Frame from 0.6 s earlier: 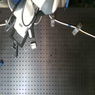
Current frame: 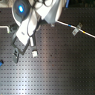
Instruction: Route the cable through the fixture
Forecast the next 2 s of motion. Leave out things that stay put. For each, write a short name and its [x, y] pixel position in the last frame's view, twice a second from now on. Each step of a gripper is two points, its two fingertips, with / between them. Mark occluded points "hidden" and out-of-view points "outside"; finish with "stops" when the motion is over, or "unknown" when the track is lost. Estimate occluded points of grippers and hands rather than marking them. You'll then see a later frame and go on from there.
white cable with colored bands: [46, 20] [46, 21] [47, 19] [47, 17] [47, 17]
robot's right gripper: [35, 30]/[35, 30] [32, 32]/[32, 31] [26, 29]/[27, 28] [27, 26]/[27, 25] [28, 25]/[28, 24]

